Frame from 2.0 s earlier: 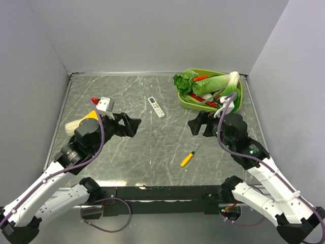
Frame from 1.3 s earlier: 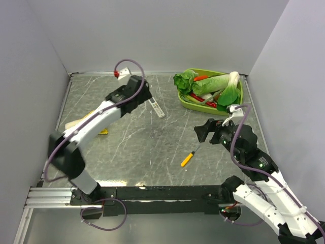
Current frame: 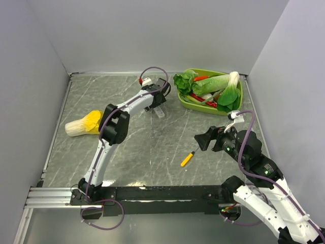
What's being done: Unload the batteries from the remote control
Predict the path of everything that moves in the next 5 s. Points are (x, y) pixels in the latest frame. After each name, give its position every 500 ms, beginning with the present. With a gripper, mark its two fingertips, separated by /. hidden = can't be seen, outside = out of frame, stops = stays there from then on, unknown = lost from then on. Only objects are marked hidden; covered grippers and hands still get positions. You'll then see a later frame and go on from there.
white remote control: (156, 107) (155, 111) (163, 116) (169, 124) (170, 125) (174, 123) (173, 127) (168, 127) (166, 127) (152, 126) (149, 130)
robot's left gripper: (147, 108)/(158, 102) (149, 113)/(155, 110) (161, 115)/(165, 114) (171, 119)/(171, 120) (172, 121)/(172, 123) (164, 113)/(169, 115) (159, 111)/(169, 111) (162, 115)/(171, 115) (166, 117)/(167, 117) (148, 115)/(150, 115) (143, 120)/(143, 120)
robot's right gripper: (195, 135)/(210, 133) (193, 138)/(207, 135) (179, 142)/(189, 138) (168, 137)/(173, 131) (163, 137)/(164, 133) (167, 134)/(169, 132) (169, 139)/(173, 137) (164, 137)/(168, 135) (164, 138)/(169, 135) (162, 135)/(171, 130) (158, 133)/(162, 131)

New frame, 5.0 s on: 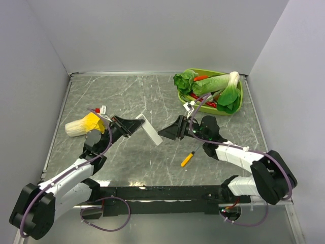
white remote control: (149, 130) (148, 130) (148, 130) (147, 130) (146, 131) (146, 132) (146, 133) (147, 133) (143, 127) (142, 126) (147, 133)
white battery cover: (156, 140) (156, 140) (155, 140) (155, 141) (153, 141) (153, 142) (153, 143) (154, 145) (154, 154) (154, 157) (154, 157)
robot's left gripper: (143, 120)/(143, 120) (141, 120)/(142, 120) (141, 120)/(142, 120) (140, 120)/(140, 120) (138, 121)/(138, 120) (138, 122)/(139, 121) (138, 122)/(139, 122) (139, 123)/(140, 123) (135, 117)/(136, 116) (134, 117)/(135, 116) (140, 123)/(141, 122)
robot's right gripper: (158, 133)/(162, 131) (152, 135)/(154, 135) (150, 134)/(152, 135) (150, 134)/(151, 134) (149, 136)/(150, 136) (149, 137)/(150, 137) (149, 137)/(151, 138) (151, 139)/(152, 139) (154, 141)/(155, 143) (157, 142)/(160, 143) (178, 140)/(185, 144)

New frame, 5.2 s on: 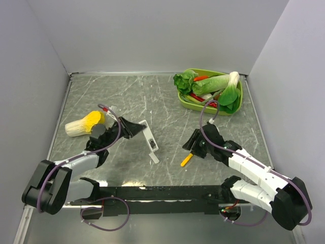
white remote control: (149, 136) (153, 142) (157, 145) (162, 141) stops
yellow-handled screwdriver: (189, 157) (189, 157) (189, 157) (187, 154) (185, 149) (182, 148) (178, 149) (175, 149) (173, 147) (174, 140) (173, 137)
robot's left gripper: (144, 126)/(145, 126) (150, 132)/(151, 132) (155, 133)/(156, 133) (162, 131)/(163, 131) (164, 133)/(167, 132) (158, 126)/(167, 125) (166, 131)/(172, 131) (172, 136)/(175, 136) (174, 137)/(174, 137) (172, 133)/(172, 133) (169, 128)/(169, 128)
robot's right gripper: (183, 147)/(191, 151) (185, 156)/(193, 161) (185, 155)/(187, 157) (187, 154)/(189, 154) (184, 148)/(186, 148) (180, 148)/(181, 148) (176, 149)/(177, 148) (173, 149)/(174, 149) (172, 148)/(173, 148) (171, 144)/(176, 141) (173, 144)/(178, 142)

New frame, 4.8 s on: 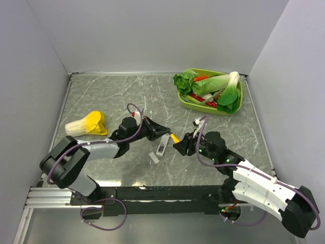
yellow-handled screwdriver: (174, 138) (173, 136) (172, 135) (177, 131) (171, 144) (168, 146) (167, 147) (166, 148) (166, 148) (166, 149) (168, 150)
robot's left gripper: (170, 129)/(170, 129) (168, 128)/(168, 128) (166, 129)/(167, 126) (150, 125)/(157, 118) (146, 133)/(151, 129) (152, 137)/(152, 137) (154, 141)/(154, 141) (157, 144)/(157, 144) (158, 146)/(158, 146) (158, 145)/(158, 145) (158, 141)/(161, 139)
robot's right gripper: (173, 145)/(178, 142) (173, 143)/(177, 141) (174, 140)/(175, 140) (180, 136)/(181, 135) (176, 148)/(178, 146) (173, 147)/(174, 145) (171, 149)/(172, 147) (171, 150)/(173, 148) (170, 149)/(171, 147) (171, 151)/(172, 149) (174, 155)/(176, 153)

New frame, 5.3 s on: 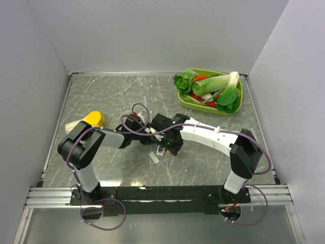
yellow-handled screwdriver: (169, 151) (169, 151) (170, 151) (170, 151) (172, 149) (174, 148) (173, 147) (168, 144) (161, 142) stops
robot's left gripper: (158, 140)/(161, 139) (159, 140)/(162, 139) (160, 139)/(161, 138) (160, 139)/(161, 138) (154, 141)/(157, 139) (151, 143)/(152, 143) (155, 148)/(158, 146) (150, 138)/(156, 136) (155, 137)/(158, 135) (156, 136)/(156, 136) (154, 136)/(155, 135)
robot's right gripper: (174, 154)/(175, 152) (174, 153)/(175, 151) (177, 158)/(179, 156) (171, 152)/(172, 150) (176, 153)/(177, 151) (178, 151)/(179, 149) (180, 152)/(181, 150) (173, 147)/(174, 145) (163, 149)/(164, 148) (164, 148)/(168, 143) (164, 146)/(168, 138)

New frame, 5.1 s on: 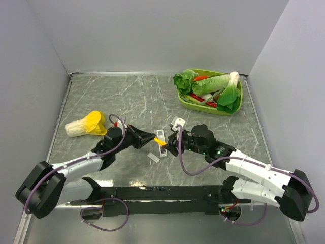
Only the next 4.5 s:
yellow-handled screwdriver: (159, 141) (158, 140) (164, 141) (172, 144) (173, 146) (172, 149) (170, 149) (169, 148) stops
robot's left gripper: (155, 135)/(155, 135) (155, 134)/(155, 134) (152, 135)/(157, 128) (143, 132)/(147, 128) (150, 135)/(155, 131) (155, 135)/(160, 132) (158, 136)/(161, 134) stops
robot's right gripper: (163, 146)/(167, 138) (161, 144)/(162, 142) (167, 139)/(168, 137) (178, 145)/(179, 143) (180, 149)/(181, 147) (178, 151)/(179, 149) (176, 149)/(176, 147) (174, 147)/(175, 145) (173, 148)/(174, 145) (171, 148)/(172, 146)

